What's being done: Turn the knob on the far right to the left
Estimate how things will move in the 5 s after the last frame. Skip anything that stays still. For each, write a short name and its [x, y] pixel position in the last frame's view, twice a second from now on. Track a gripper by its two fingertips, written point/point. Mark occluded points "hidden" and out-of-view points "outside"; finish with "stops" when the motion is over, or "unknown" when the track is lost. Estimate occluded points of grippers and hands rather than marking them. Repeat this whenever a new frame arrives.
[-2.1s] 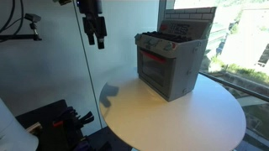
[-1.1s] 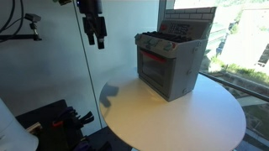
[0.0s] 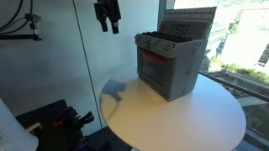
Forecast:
gripper: [116, 34]/[106, 32] [134, 23]/[124, 22] [150, 21]/[140, 20] [158, 25]/[149, 22] [158, 26]/[149, 22] [159, 32]/[153, 24] [161, 37]/[156, 27] [164, 43]/[160, 32] [165, 45]/[161, 34] [165, 46]/[162, 34] [167, 45]/[165, 33]

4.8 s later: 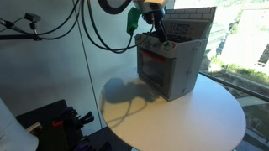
gripper: [166, 45]/[164, 33] [168, 46]/[166, 34] [167, 47]/[166, 35] [167, 47]/[166, 34] [169, 45]/[168, 36] [171, 45]/[171, 43] [171, 45]/[171, 43] [171, 45]/[171, 43] [170, 45]/[169, 44] [168, 45]/[167, 44] [168, 46]/[164, 43]

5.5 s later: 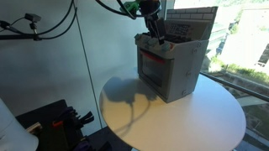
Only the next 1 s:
gripper: [162, 44]/[154, 38] [146, 43]/[140, 37] [132, 37]/[128, 33]

